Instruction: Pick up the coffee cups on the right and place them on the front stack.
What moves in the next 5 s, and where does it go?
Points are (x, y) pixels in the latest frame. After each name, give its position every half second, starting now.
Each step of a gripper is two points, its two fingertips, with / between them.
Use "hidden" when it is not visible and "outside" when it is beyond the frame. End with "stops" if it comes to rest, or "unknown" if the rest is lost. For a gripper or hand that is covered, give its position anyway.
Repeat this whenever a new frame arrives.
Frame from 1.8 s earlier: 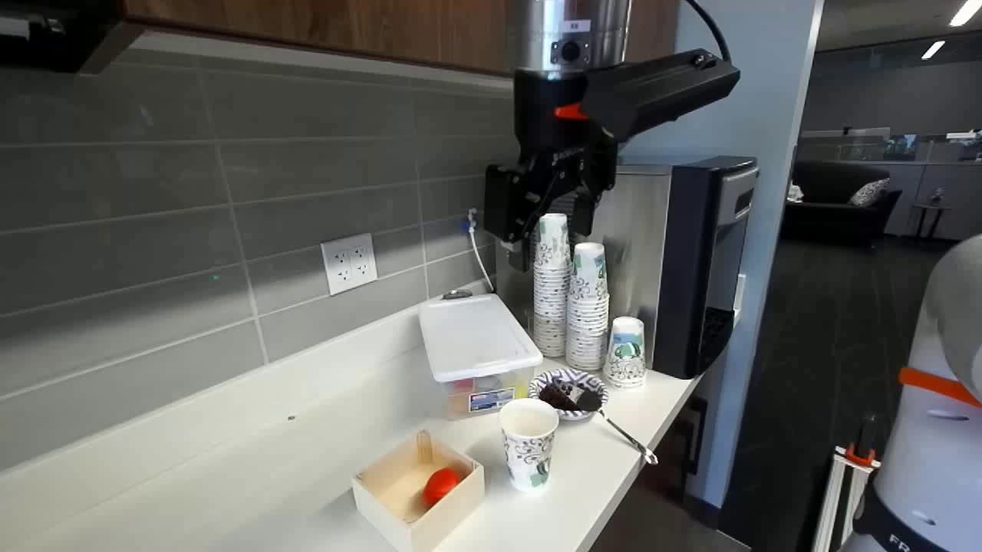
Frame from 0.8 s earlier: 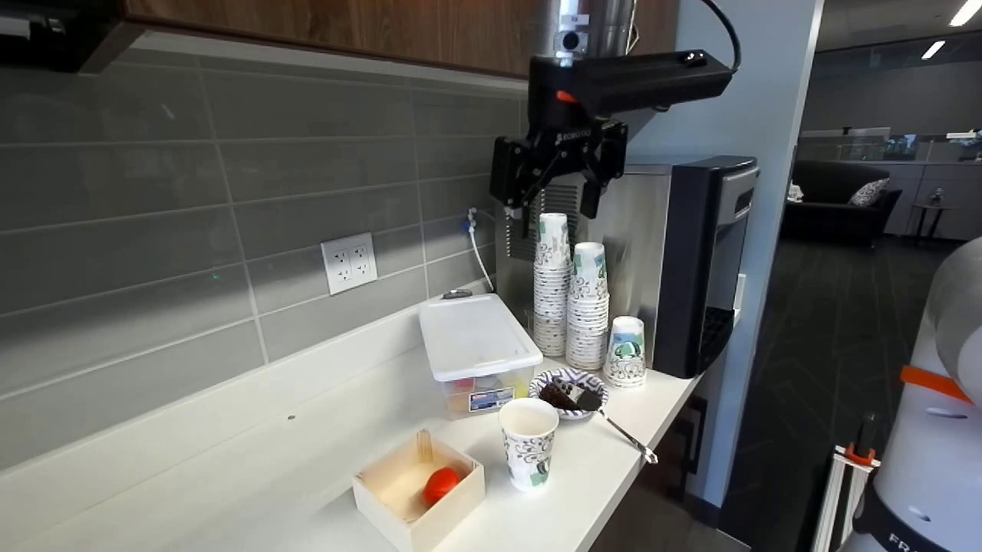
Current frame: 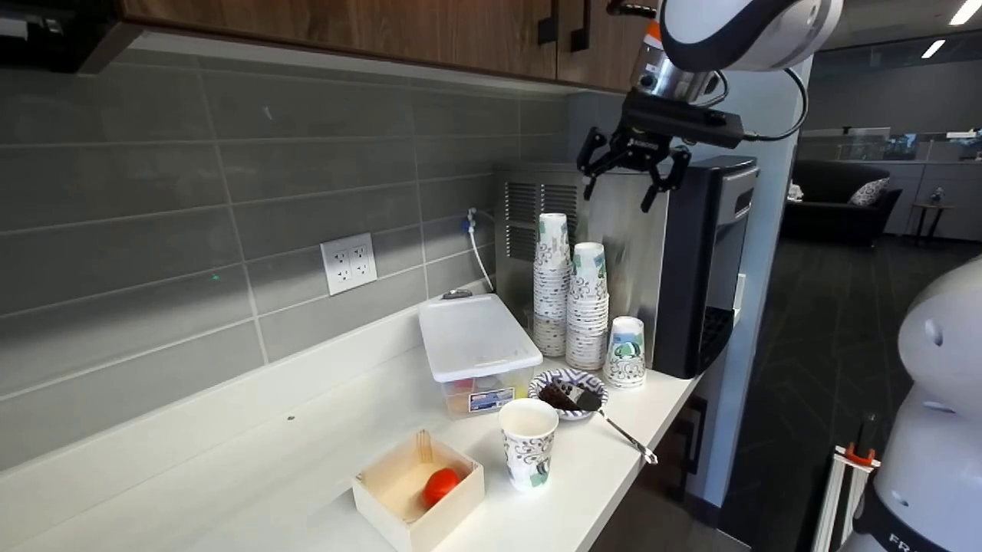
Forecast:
gripper: (642, 210)/(589, 200) (671, 235)/(624, 217) (669, 265)/(626, 244) (684, 305)/(641, 284) (685, 326)/(643, 305) (683, 339)/(642, 318) (682, 342)/(642, 321) (676, 340)/(637, 319) (675, 349)/(636, 330) (654, 343)/(635, 333) (647, 340)/(643, 338)

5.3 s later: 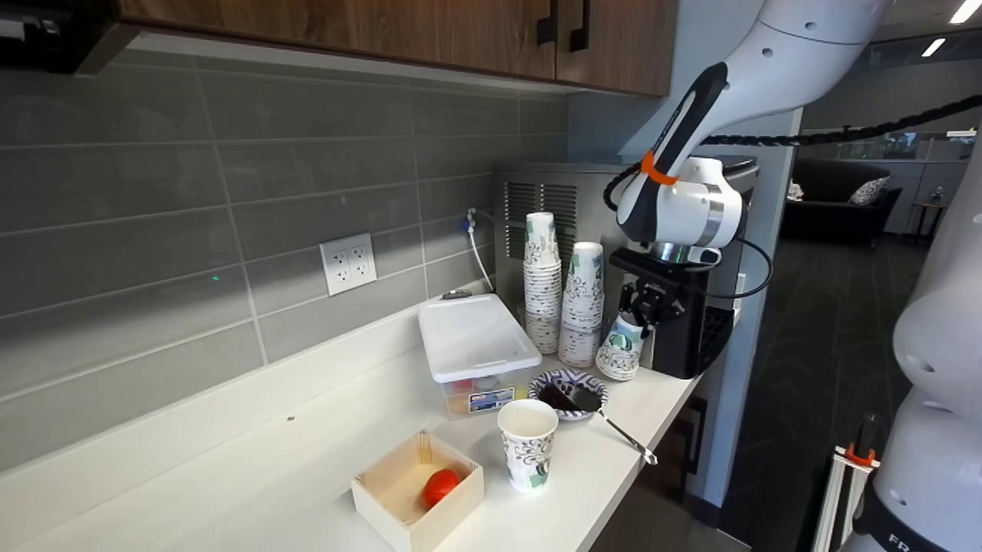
short stack of paper cups: (621, 347) (625, 323) (630, 270) (624, 208) (612, 189) (599, 198) (590, 205) (588, 212) (591, 215) (588, 219) (589, 227)
gripper: (643, 337)/(642, 336) (647, 313)/(645, 312) (658, 257)/(655, 256) (654, 185)/(651, 184) (644, 173)/(641, 172) (626, 183)/(624, 182) (610, 190)/(608, 189) (611, 197)/(609, 197) (612, 199)/(610, 199) (608, 203)/(607, 203) (609, 211)/(607, 210)

